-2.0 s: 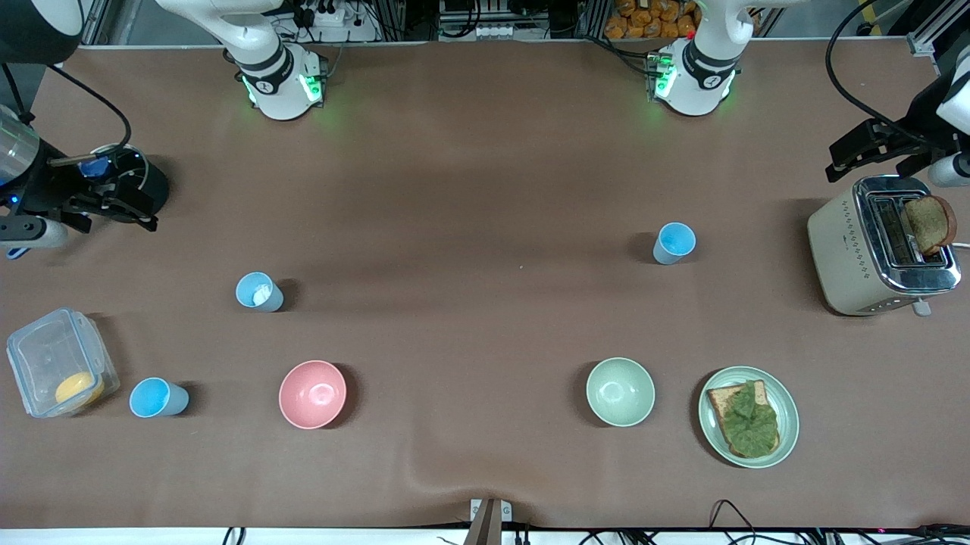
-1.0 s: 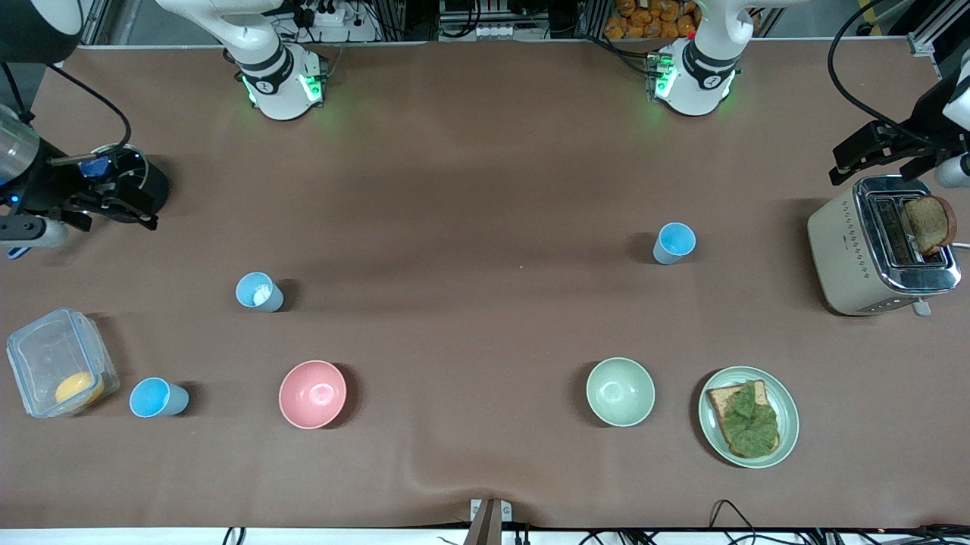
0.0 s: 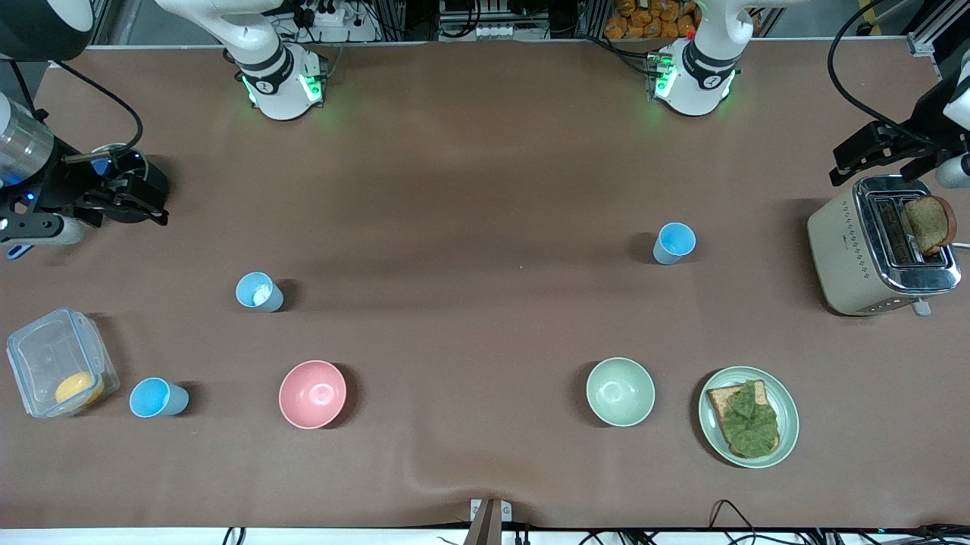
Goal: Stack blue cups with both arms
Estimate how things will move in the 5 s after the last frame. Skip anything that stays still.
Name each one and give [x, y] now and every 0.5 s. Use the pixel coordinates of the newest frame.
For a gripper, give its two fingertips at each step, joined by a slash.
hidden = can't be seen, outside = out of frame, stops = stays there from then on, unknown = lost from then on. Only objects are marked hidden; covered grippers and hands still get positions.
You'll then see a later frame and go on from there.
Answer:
robot's left gripper: [836, 181]/[901, 177] [830, 183]/[895, 180] [814, 187]/[878, 185] [801, 188]/[864, 187] [784, 193]/[845, 192] [757, 202]/[816, 204] [766, 198]/[826, 199] [776, 193]/[836, 194] [774, 194]/[834, 195] stops
robot's right gripper: [103, 222]/[164, 220] [104, 222]/[164, 219] [104, 222]/[164, 219] [104, 222]/[164, 219] [103, 222]/[164, 220] [103, 222]/[163, 220] [103, 221]/[163, 220] [137, 249]/[191, 250] [191, 298]/[235, 299] [210, 294]/[250, 292] [221, 294]/[245, 292]

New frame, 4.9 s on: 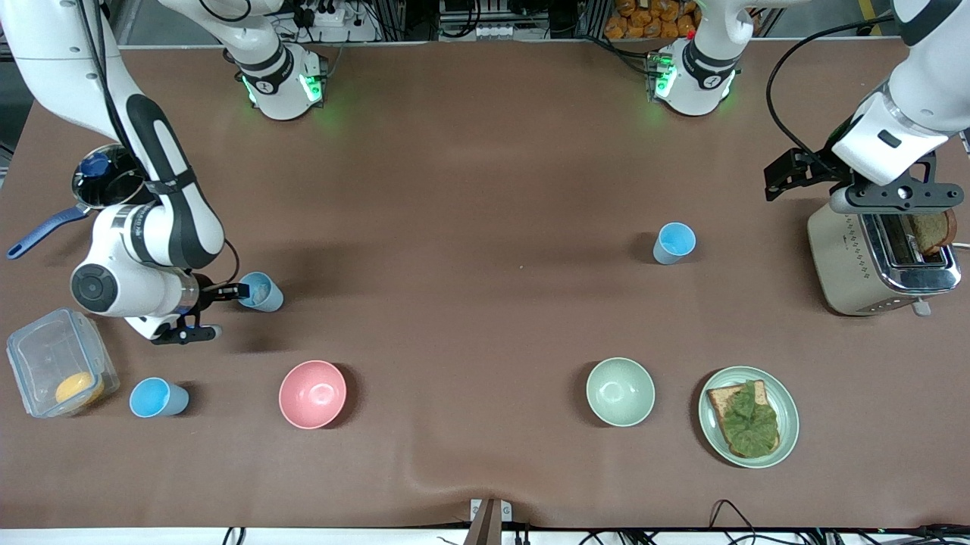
blue cup with white inside: [259, 292] [261, 290] [310, 275] [359, 262] [396, 262] [433, 263] [465, 263] stops
robot's left gripper: [770, 196]/[829, 196] [769, 197]/[829, 197] [770, 197]/[829, 197] [771, 199]/[829, 198] [769, 202]/[826, 201] [764, 206]/[821, 206] [746, 215]/[802, 216] [711, 229]/[760, 231] [674, 231]/[719, 231] [650, 231]/[691, 232] [638, 239]/[678, 241]
robot's right gripper: [218, 295]/[245, 292] [239, 293]/[242, 292] [252, 282]/[256, 281] [345, 261]/[349, 261] [419, 258]/[423, 258] [447, 260]/[450, 260] [437, 264]/[457, 268] [353, 258]/[399, 270] [179, 248]/[234, 251] [106, 227]/[163, 227] [105, 228]/[160, 226]

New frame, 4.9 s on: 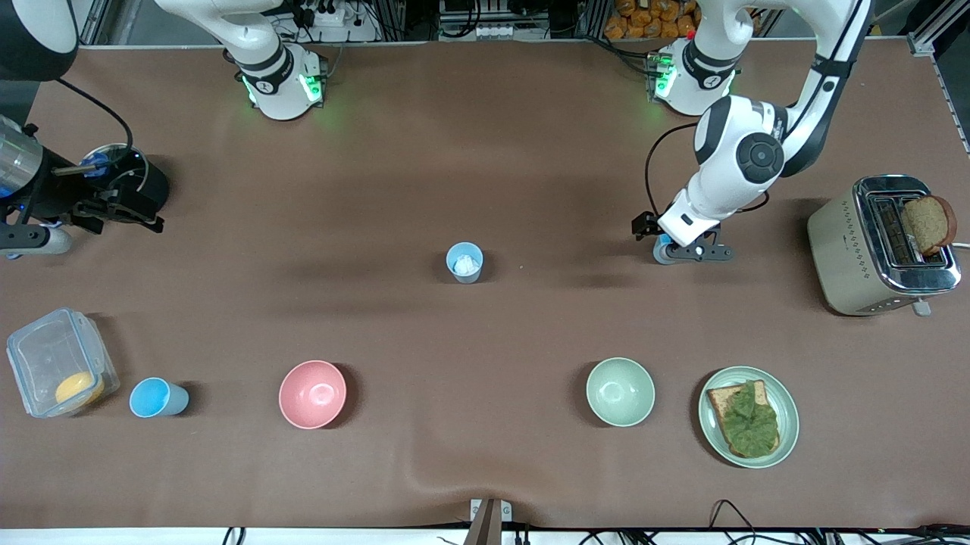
plain blue cup: [674, 242] [674, 242] [674, 242] [674, 245] [676, 262] [624, 261] [558, 252] [503, 245] [482, 248] [472, 252] [466, 254]
robot's left gripper: [639, 238]/[679, 240] [637, 241]/[675, 243] [652, 244]/[667, 245] [661, 245]/[662, 245] [666, 256]/[667, 257] [607, 248]/[608, 248] [539, 230]/[540, 230] [484, 233]/[485, 233] [464, 234]/[465, 234] [455, 238]/[456, 238] [448, 242]/[449, 242]

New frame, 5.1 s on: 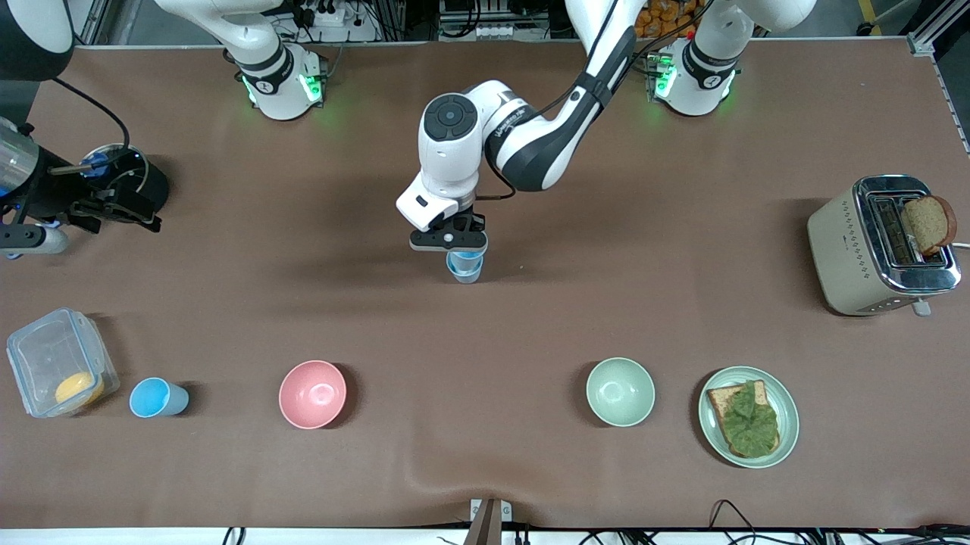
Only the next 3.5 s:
robot's left gripper: [448, 243]/[449, 243] [445, 246]/[446, 246] [436, 248]/[454, 247] [447, 251]/[480, 249] [539, 256]/[590, 247] [696, 242]/[750, 237] [777, 198]/[835, 196] [789, 186]/[848, 184]

